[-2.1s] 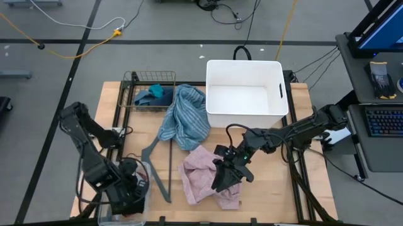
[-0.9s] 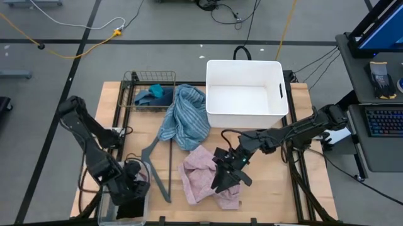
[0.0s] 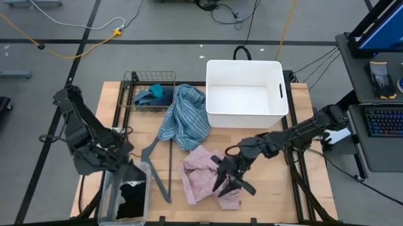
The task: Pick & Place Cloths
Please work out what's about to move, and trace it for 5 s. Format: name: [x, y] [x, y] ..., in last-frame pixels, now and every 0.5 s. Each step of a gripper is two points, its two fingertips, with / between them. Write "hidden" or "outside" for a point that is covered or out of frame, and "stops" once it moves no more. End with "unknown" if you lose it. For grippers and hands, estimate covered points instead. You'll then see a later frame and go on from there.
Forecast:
pink shirt: [208, 178] [208, 178] [208, 178] [208, 178] [207, 175] [209, 173] [212, 172] [213, 172] [220, 184] [218, 180] [218, 153]
robot's left gripper: [146, 176]/[147, 179] [150, 171]/[148, 177] [151, 170]/[148, 176] [151, 169]/[149, 175] [151, 169]/[149, 175] [151, 168]/[149, 175] [151, 168]/[149, 175] [152, 166]/[150, 172] stops
robot's right gripper: [218, 197]/[214, 193] [217, 194]/[214, 187] [230, 192]/[225, 180] [225, 187]/[219, 174] [215, 183]/[210, 169] [218, 171]/[217, 156] [221, 172]/[223, 158] [230, 172]/[231, 162] [228, 180]/[228, 178] [222, 179]/[221, 178] [233, 152]/[231, 152]

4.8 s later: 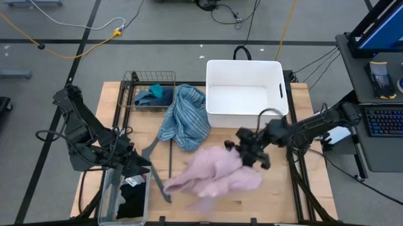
pink shirt: [215, 175] [222, 120] [253, 54] [245, 63] [247, 77] [245, 94] [241, 103] stops
robot's left gripper: [152, 165]/[151, 171] [152, 163]/[151, 169] [153, 163]/[151, 169] [153, 163]/[151, 169] [153, 163]/[151, 169] [153, 163]/[151, 169] [152, 163]/[151, 169] [153, 160]/[152, 166] [157, 153]/[157, 158] [167, 142]/[169, 149] [190, 130]/[193, 139]
robot's right gripper: [227, 169]/[226, 168] [241, 121]/[239, 120] [271, 70]/[269, 68] [255, 63]/[254, 61] [260, 73]/[261, 72] [250, 91]/[251, 90] [248, 106]/[249, 105] [244, 104]/[247, 100] [247, 89]/[251, 84] [273, 95]/[268, 87] [283, 100]/[277, 91]

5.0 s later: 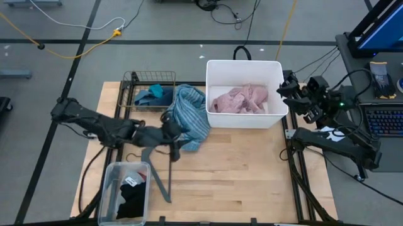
blue striped shirt: [186, 118] [186, 118] [186, 118] [186, 118] [186, 121] [184, 125] [185, 125] [181, 108] [175, 88] [169, 67] [181, 54]
robot's left gripper: [190, 130]/[193, 139] [189, 118]/[192, 126] [190, 112]/[195, 126] [187, 114]/[192, 128] [185, 126]/[188, 132] [187, 129]/[188, 130] [188, 118]/[188, 118] [180, 105]/[180, 105] [162, 87]/[162, 87] [151, 59]/[151, 59] [157, 27]/[157, 28]
robot's right gripper: [283, 100]/[277, 91] [283, 99]/[277, 91] [283, 99]/[277, 91] [283, 99]/[276, 91] [283, 99]/[276, 91] [283, 99]/[276, 91] [283, 99]/[276, 91] [283, 99]/[276, 91] [282, 99]/[275, 91] [266, 112]/[258, 105] [250, 124]/[242, 115]

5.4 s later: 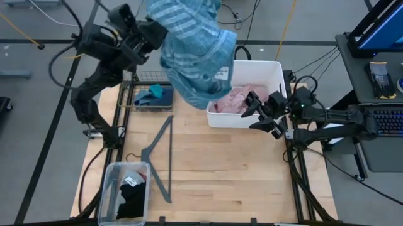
blue striped shirt: [195, 45] [212, 46] [228, 48] [244, 60] [244, 83] [240, 95] stops
robot's left gripper: [172, 12]/[172, 12] [194, 11]/[194, 11] [217, 17]/[217, 17] [240, 42]/[240, 42] [243, 71]/[243, 71] [240, 89]/[240, 89] [239, 94]/[241, 99] [235, 79]/[239, 90] [192, 82]/[194, 95] [164, 99]/[161, 118] [185, 122]/[182, 141]
robot's right gripper: [249, 126]/[241, 117] [259, 123]/[253, 112] [253, 113]/[253, 104] [265, 112]/[264, 103] [270, 113]/[269, 104] [270, 113]/[269, 104] [270, 113]/[269, 104] [270, 113]/[269, 104] [269, 115]/[268, 106] stops

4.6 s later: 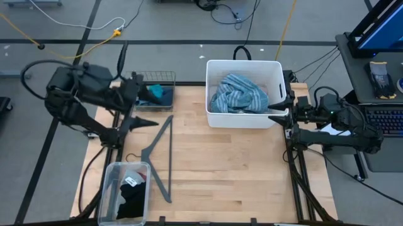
robot's left gripper: [163, 103]/[160, 122] [188, 125]/[186, 143] [172, 119]/[172, 135] [153, 115]/[153, 130] [153, 117]/[155, 130] [155, 121]/[157, 133] [155, 122]/[157, 134] [155, 123]/[157, 133] [155, 122]/[157, 133] [154, 120]/[157, 130] [153, 115]/[157, 126]
robot's right gripper: [268, 117]/[267, 108] [268, 117]/[267, 108] [268, 122]/[267, 113] [275, 126]/[273, 117] [268, 130]/[266, 122] [263, 136]/[260, 128] [262, 139]/[257, 132] [275, 141]/[268, 133] [261, 154]/[255, 147] [249, 151]/[247, 144] [248, 150]/[247, 144]

